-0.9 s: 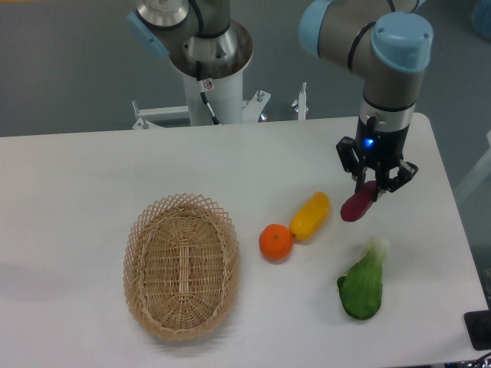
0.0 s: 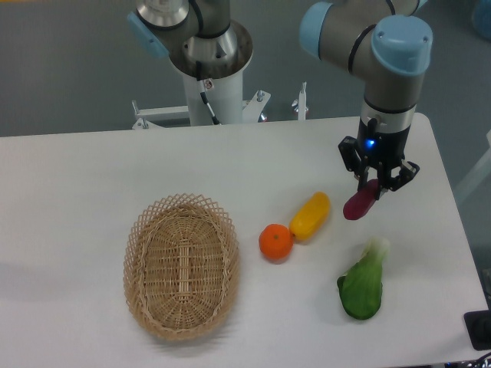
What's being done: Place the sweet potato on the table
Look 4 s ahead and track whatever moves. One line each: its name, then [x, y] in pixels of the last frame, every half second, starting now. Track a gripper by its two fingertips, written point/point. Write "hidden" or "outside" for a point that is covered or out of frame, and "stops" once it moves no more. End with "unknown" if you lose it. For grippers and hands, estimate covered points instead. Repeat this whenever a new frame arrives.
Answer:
purple sweet potato: [361, 200] [370, 195] [383, 194] [385, 203] [375, 205] stops
gripper: [375, 195]/[364, 189] [385, 188]/[374, 183] [394, 185]/[383, 179] [404, 199]/[395, 193] [386, 202]/[377, 195] [394, 204]/[367, 185] [417, 197]/[381, 175] [458, 174]/[415, 154] [467, 130]/[428, 106]

